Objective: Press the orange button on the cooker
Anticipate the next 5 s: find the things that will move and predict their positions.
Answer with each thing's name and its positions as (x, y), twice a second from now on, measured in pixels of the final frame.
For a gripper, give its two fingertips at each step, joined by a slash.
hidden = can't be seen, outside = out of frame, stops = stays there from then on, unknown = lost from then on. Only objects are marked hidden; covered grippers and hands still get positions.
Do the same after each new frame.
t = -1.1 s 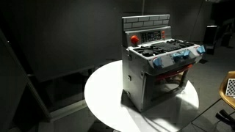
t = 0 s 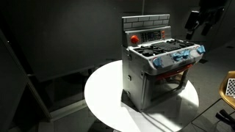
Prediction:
black robot gripper: (188, 39)/(203, 35) (176, 28)/(192, 26) (171, 26)/(188, 23) (170, 28)/(186, 26) (168, 32)/(184, 29) (167, 32)/(182, 30) (165, 33)/(181, 30) (164, 33)/(180, 30) (165, 33)/(180, 30) (170, 32)/(186, 29) (178, 30)/(196, 27)

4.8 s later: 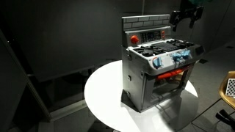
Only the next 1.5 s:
black robot gripper: (174, 30)/(191, 28) (186, 28)/(203, 25) (201, 25)/(217, 22) (213, 24)/(230, 22)

